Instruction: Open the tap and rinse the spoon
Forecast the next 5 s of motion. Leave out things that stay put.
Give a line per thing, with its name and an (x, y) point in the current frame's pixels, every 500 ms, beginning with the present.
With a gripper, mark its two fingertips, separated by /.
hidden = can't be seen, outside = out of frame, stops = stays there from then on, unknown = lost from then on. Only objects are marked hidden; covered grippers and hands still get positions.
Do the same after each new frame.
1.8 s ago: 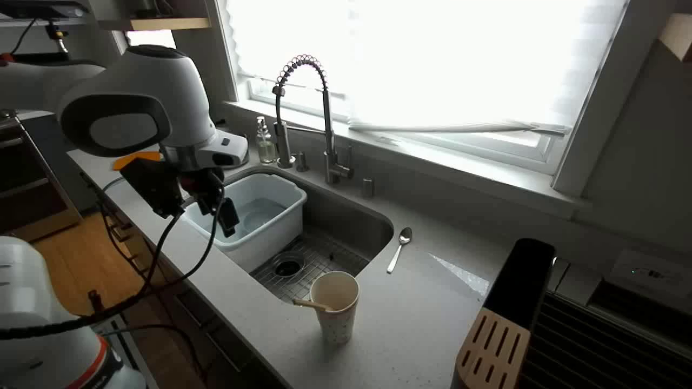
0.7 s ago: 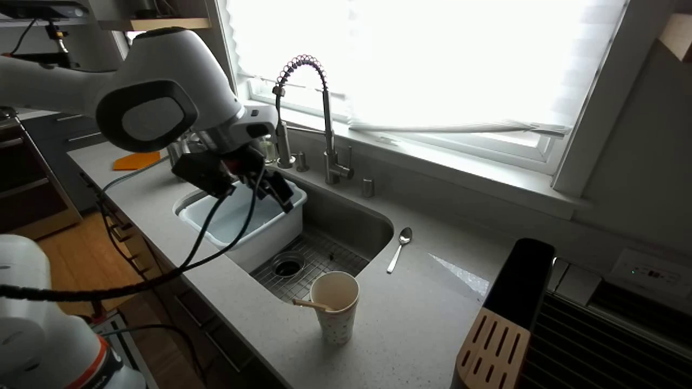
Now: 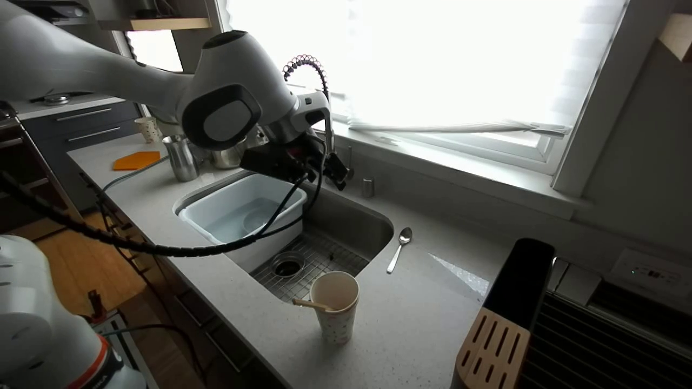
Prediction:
gripper: (342, 188)/(314, 181) (342, 187)/(315, 180) (356, 167)/(328, 160) (357, 154)/(329, 147) (353, 145)/(326, 138) (353, 145)/(326, 138) (364, 156)/(337, 149) (373, 157)/(346, 153) stops

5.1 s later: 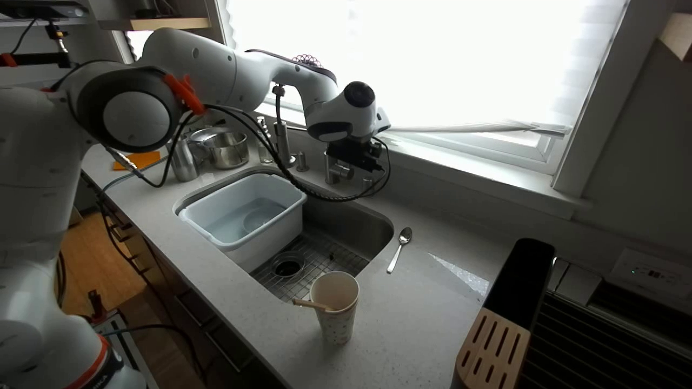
gripper: (370, 158)/(346, 149) (369, 160)/(347, 153) (370, 160)/(351, 155) (373, 160)/(349, 153) (366, 161)/(342, 151) (372, 190)/(344, 181) (381, 220)/(349, 214) (392, 237)/(359, 231) (397, 237)/(363, 230) (402, 247)/(368, 238) (408, 252)/(382, 244)

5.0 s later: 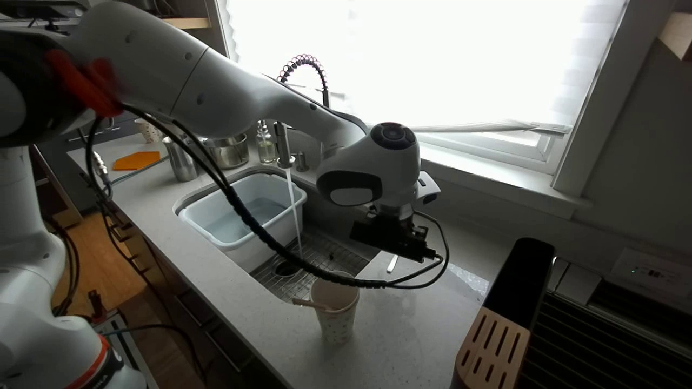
metal spoon: (400, 247) (400, 247) (400, 247) (398, 249) (397, 247) (385, 234) (357, 216) (330, 206) (317, 202) (313, 201) (305, 200)
gripper: (408, 252)/(382, 244) (413, 251)/(381, 242) (407, 251)/(391, 247) (401, 251)/(393, 249) (399, 250)/(396, 250) (388, 240)/(385, 240) (356, 219)/(353, 219) (330, 207)/(328, 207) (319, 203)/(316, 204) (316, 202)/(314, 202) (303, 203)/(301, 203)

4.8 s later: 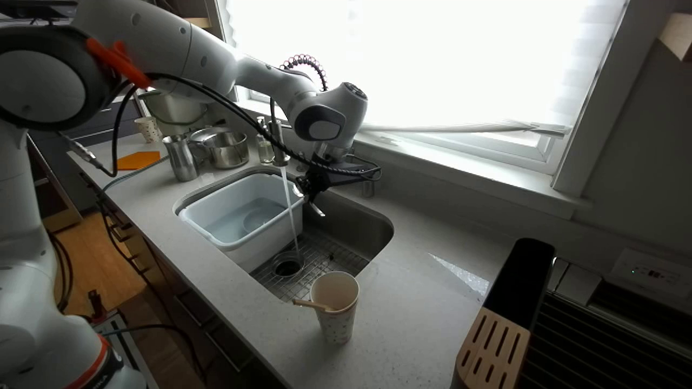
metal spoon: (308, 202) (301, 197) (297, 195) (298, 196) (302, 200) (314, 211) (335, 216) (379, 227) (407, 241) (410, 249) (408, 251)
gripper: (309, 202)/(307, 203) (300, 200)/(298, 201) (298, 197)/(296, 198) (298, 198)/(296, 198) (301, 202)/(300, 202) (312, 213)/(310, 213) (334, 215)/(332, 216) (382, 226)/(379, 226) (412, 245)/(409, 245) (410, 252)/(407, 251) (414, 254)/(404, 249)

